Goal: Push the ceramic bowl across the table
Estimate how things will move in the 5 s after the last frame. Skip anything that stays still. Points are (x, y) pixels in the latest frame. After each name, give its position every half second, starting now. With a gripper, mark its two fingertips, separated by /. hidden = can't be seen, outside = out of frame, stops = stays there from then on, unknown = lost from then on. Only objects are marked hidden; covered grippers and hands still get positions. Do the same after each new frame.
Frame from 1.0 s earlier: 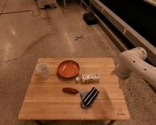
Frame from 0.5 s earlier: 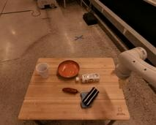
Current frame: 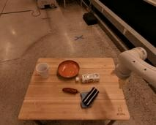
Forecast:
robot's right gripper: (119, 87)/(110, 74) (119, 87)/(110, 74) (111, 86)/(102, 74) (98, 85)/(89, 74) (88, 80)/(80, 70) (82, 78)/(75, 69) (80, 74)/(73, 65) (78, 76)/(71, 67) (78, 79)/(70, 70) (77, 81)/(70, 72) (75, 84)/(68, 74)

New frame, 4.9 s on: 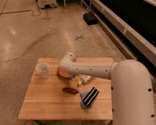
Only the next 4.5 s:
orange ceramic bowl: (68, 69) (68, 69) (68, 69) (68, 69) (68, 70) (67, 72) (65, 74) (64, 76) (63, 78) (63, 78)
brown sausage: (70, 91) (70, 91) (70, 91) (70, 91) (70, 91) (70, 93) (69, 95) (68, 96) stops
robot's right gripper: (76, 83)/(68, 74) (73, 86)/(66, 76) (71, 87)/(64, 77) (70, 85)/(63, 76) (71, 87)/(64, 79) (71, 88)/(64, 80) (68, 91)/(61, 82) (68, 93)/(60, 84) (67, 94)/(59, 85) (66, 95)/(58, 86)

